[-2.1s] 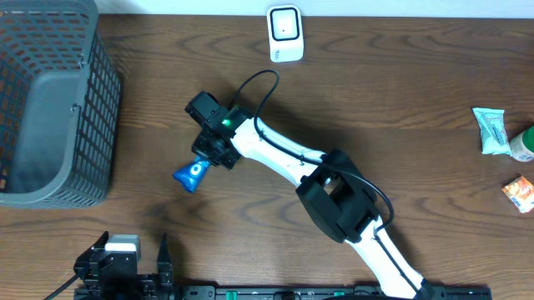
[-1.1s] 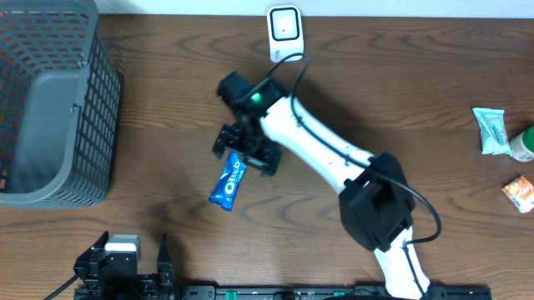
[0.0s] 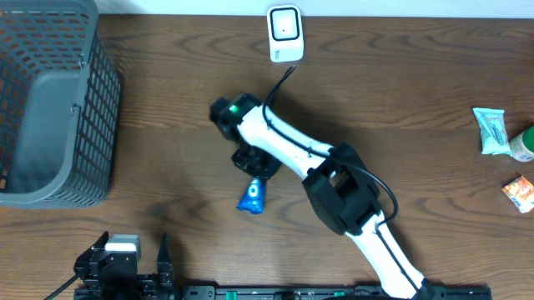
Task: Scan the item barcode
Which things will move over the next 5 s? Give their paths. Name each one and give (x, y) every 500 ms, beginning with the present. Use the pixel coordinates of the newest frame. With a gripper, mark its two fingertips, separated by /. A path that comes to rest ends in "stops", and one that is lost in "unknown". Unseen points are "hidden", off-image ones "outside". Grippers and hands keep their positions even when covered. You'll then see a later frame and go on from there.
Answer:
blue Oreo cookie pack: (258, 174) (243, 178) (213, 148) (198, 129) (193, 119) (204, 101) (218, 73) (222, 70) (239, 79) (254, 66) (263, 35)
robot's right gripper: (264, 179)/(264, 179) (248, 186)/(249, 186) (202, 149)/(202, 149) (193, 133)/(193, 133) (188, 125)/(188, 125) (197, 109)/(197, 109) (204, 65)/(204, 65) (199, 65)/(199, 65) (222, 92)/(222, 93) (248, 58)/(248, 58) (258, 25)/(258, 25)

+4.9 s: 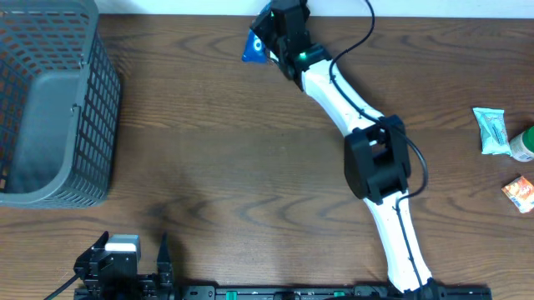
blue Oreo cookie pack: (262, 32) (264, 41) (264, 46) (271, 52) (351, 80) (451, 100) (484, 115) (486, 122) stops
robot's right gripper: (258, 18)/(258, 18) (263, 32)/(263, 32) (264, 39)/(265, 39) (273, 46)/(274, 46) (345, 92)/(345, 92) (457, 97)/(457, 97) (497, 101)/(520, 112) (456, 45)/(488, 61) (412, 17)/(467, 35) outside outside

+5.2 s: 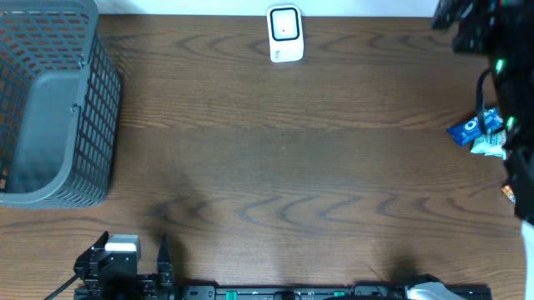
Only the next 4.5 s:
robot's left gripper: (108, 233)/(163, 235) (109, 233)/(163, 235) (109, 233)/(163, 235) (109, 233)/(163, 235) (108, 233)/(163, 235) (109, 227)/(164, 230) (136, 167)/(184, 170) (141, 169)/(187, 172) stops
robot's right gripper: outside (462, 100)/(524, 110) (423, 154)/(474, 160) (401, 165)/(446, 173) stops

